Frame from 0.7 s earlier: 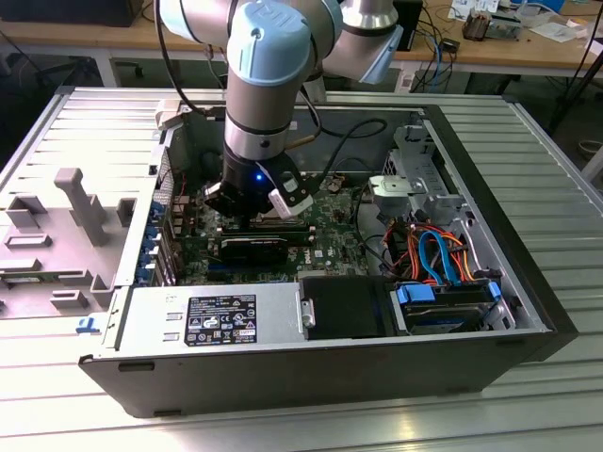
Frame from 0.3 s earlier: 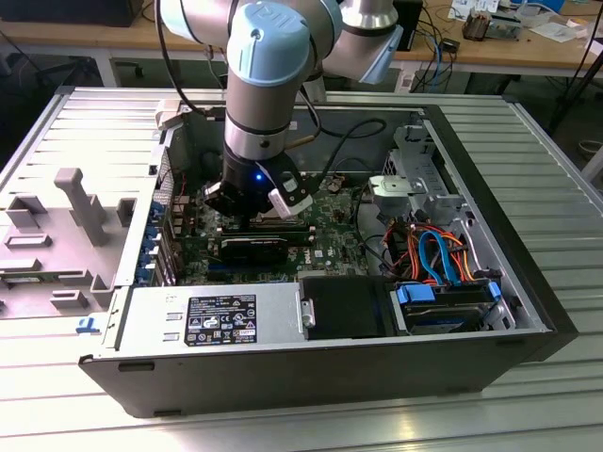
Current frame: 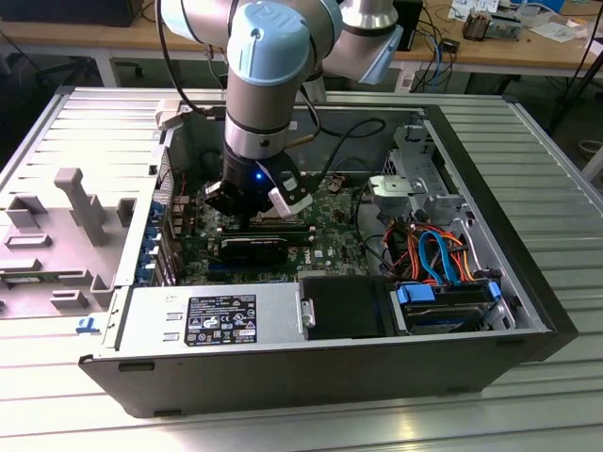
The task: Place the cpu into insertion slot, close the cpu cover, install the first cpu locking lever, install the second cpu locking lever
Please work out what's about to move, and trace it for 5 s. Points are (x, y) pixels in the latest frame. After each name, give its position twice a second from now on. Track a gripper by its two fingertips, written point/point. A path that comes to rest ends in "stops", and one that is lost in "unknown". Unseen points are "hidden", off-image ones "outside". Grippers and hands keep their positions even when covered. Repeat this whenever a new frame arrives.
gripper: (245, 224)/(245, 224) (245, 225)/(245, 225) (245, 224)/(245, 224) (245, 224)/(245, 224) (245, 222)/(245, 222) (245, 222)/(245, 222) (245, 218)/(244, 218) (253, 217)/(253, 217) (263, 212)/(262, 212) (269, 207)/(269, 207) (269, 203)/(269, 203)

